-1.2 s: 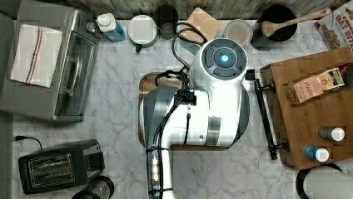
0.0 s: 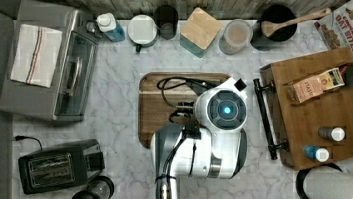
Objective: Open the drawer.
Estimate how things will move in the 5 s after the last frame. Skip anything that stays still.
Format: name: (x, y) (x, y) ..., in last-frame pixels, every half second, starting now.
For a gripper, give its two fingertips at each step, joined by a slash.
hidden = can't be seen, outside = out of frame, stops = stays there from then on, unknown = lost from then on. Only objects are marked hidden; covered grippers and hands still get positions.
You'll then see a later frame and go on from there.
wooden drawer with black handle: (304, 110) (304, 110) (304, 110) (304, 110) (304, 110) (304, 110) (304, 110) (300, 112) (291, 114) (276, 118) (259, 123)
gripper: (217, 109)/(190, 107) (237, 105)/(211, 111) (272, 118)/(247, 123) (281, 126)/(256, 130) (273, 120)/(250, 126) (272, 119)/(250, 125) (270, 117)/(248, 123) (265, 117)/(244, 124) (254, 119)/(233, 128) (234, 124)/(213, 131) (216, 127)/(195, 134)

